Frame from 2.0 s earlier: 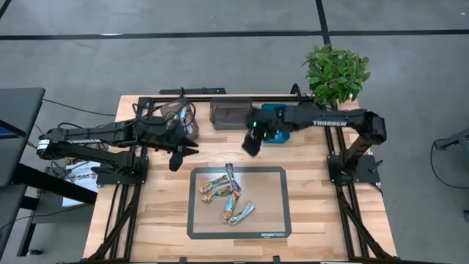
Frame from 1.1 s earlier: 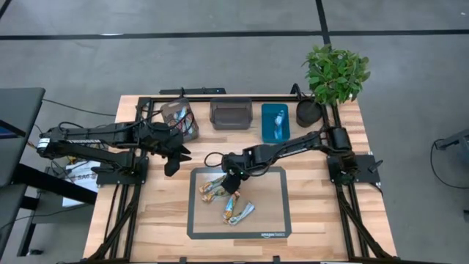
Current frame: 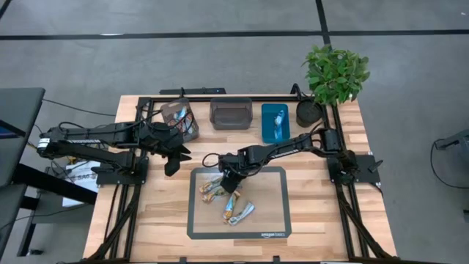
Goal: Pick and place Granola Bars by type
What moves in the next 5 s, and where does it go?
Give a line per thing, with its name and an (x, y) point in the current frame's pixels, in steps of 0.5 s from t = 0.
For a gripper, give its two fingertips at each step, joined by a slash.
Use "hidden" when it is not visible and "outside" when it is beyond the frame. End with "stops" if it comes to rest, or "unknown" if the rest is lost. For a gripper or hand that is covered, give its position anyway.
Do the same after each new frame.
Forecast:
blue and silver granola bar: (232, 177) (229, 162) hidden (276, 119) (279, 128) stops
silver granola bar: (242, 214) (242, 214) (242, 214) (242, 214) (242, 214) (242, 214) (242, 214) (242, 214) (241, 211) (239, 184) (235, 134)
robot's left gripper: (191, 154)/(191, 159) (192, 152)/(193, 157) (199, 121)/(201, 126) (198, 120)/(201, 124) (199, 122)/(202, 127) (201, 132)/(202, 137) (196, 160)/(195, 165) (190, 175)/(188, 179) (190, 175)/(188, 179) (192, 173)/(190, 177) (201, 148)/(201, 154)
robot's right gripper: (234, 182)/(235, 181) (232, 168)/(232, 168) (253, 122)/(253, 122) (276, 118)/(277, 117) (268, 123)/(276, 117) (261, 168)/(259, 156) (261, 204)/(256, 194) (250, 215)/(244, 206) (249, 215)/(245, 209) (242, 204)/(241, 202) (230, 143)/(230, 142)

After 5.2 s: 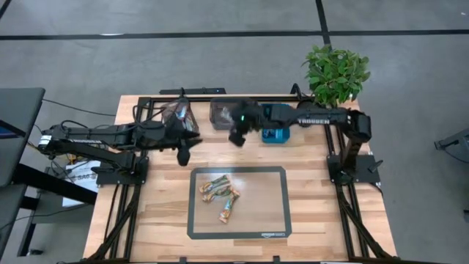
silver granola bar: (234, 117) (235, 102) (228, 106) stops
orange and silver granola bar: (215, 183) (215, 183) (215, 183) (215, 183) (215, 183) (215, 183) (215, 183) (216, 183) (216, 182) (215, 181) (218, 166)
robot's left gripper: (201, 135)/(203, 140) (197, 131)/(200, 135) (197, 132)/(199, 136) (200, 145)/(201, 150) (194, 164)/(193, 169) (191, 171)/(191, 176) (190, 174)/(189, 179) (207, 178)/(207, 183) (214, 181)/(214, 186) (213, 177)/(214, 180) (215, 177)/(215, 177)
robot's right gripper: (234, 125)/(235, 124) (240, 111)/(241, 109) (238, 109)/(244, 102) (232, 143)/(232, 132) (243, 183)/(237, 174) (240, 202)/(235, 194) (237, 201)/(234, 194) (239, 192)/(237, 184) (261, 181)/(261, 173) (264, 177)/(264, 170) (262, 174)/(261, 167)

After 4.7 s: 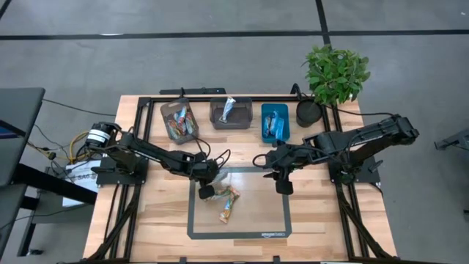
silver granola bar: (227, 110) (227, 110) (227, 110) (227, 110) (227, 110) (227, 110) (227, 110) (227, 110) (230, 115) (232, 119) (234, 122)
orange and silver granola bar: (215, 180) (220, 157) (225, 135) (229, 128) (231, 126) (234, 118) (237, 109) (240, 99) (238, 104) (235, 109) (234, 111)
robot's left gripper: (213, 178)/(213, 179) (221, 169)/(221, 169) (224, 135)/(224, 135) (230, 128)/(230, 128) (230, 127)/(230, 127) (228, 121)/(229, 122) (215, 105)/(218, 109) (216, 109)/(218, 113) (218, 115)/(219, 118) (209, 158)/(210, 163) (207, 183)/(208, 189)
robot's right gripper: (264, 177)/(264, 170) (256, 166)/(256, 160) (241, 128)/(245, 124) (233, 122)/(236, 118) (224, 122)/(225, 120) (226, 121)/(227, 121) (238, 107)/(239, 106) (233, 98)/(235, 96) (230, 96)/(236, 90) (254, 139)/(256, 129) (267, 165)/(267, 154)

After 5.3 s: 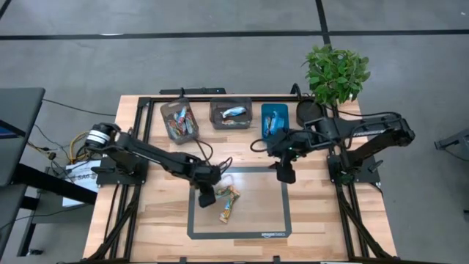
orange and green granola bar: (218, 194) (219, 192) (221, 186) (221, 135) (224, 105) (229, 109) (229, 116) stops
robot's left gripper: (211, 188)/(213, 195) (212, 192)/(213, 199) (217, 191)/(217, 191) (222, 130)/(222, 131) (224, 112)/(224, 112) (224, 108)/(227, 109) (229, 126)/(231, 129) (216, 172)/(219, 176) (225, 195)/(232, 200) (225, 201)/(232, 205) (229, 200)/(234, 205)
robot's right gripper: (269, 168)/(269, 157) (270, 168)/(270, 158) (268, 168)/(267, 157) (254, 136)/(257, 126) (262, 104)/(269, 96) (262, 103)/(269, 95) (255, 124)/(258, 114) (268, 156)/(267, 145) stops

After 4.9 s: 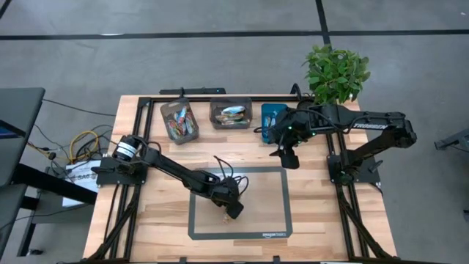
orange and blue granola bar: (230, 205) (230, 203) (234, 148) (224, 101) (226, 102) (232, 109) stops
robot's left gripper: (229, 201)/(236, 207) (232, 201)/(233, 202) (237, 154)/(238, 155) (226, 104)/(227, 104) (222, 99)/(227, 100) (234, 97)/(238, 100) (220, 94)/(224, 99) (211, 97)/(216, 103) (212, 102)/(217, 108) (212, 110)/(216, 116) (217, 138)/(218, 146)
robot's right gripper: (270, 155)/(269, 145) (270, 156)/(269, 145) (261, 138)/(261, 127) (260, 104)/(265, 94) (260, 101)/(265, 92) (278, 122)/(280, 113) (300, 132)/(302, 125) (298, 146)/(298, 138) (296, 149)/(296, 140) (293, 155)/(293, 146) (293, 160)/(292, 151)

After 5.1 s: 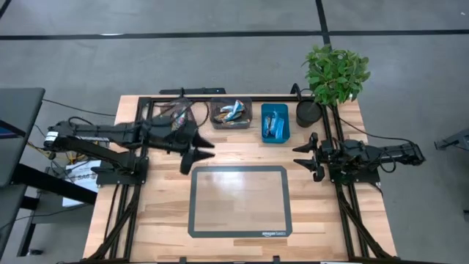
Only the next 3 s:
robot's left gripper: (215, 146)/(215, 154) (195, 173)/(194, 181) (187, 178)/(183, 185) (183, 169)/(179, 177) stops

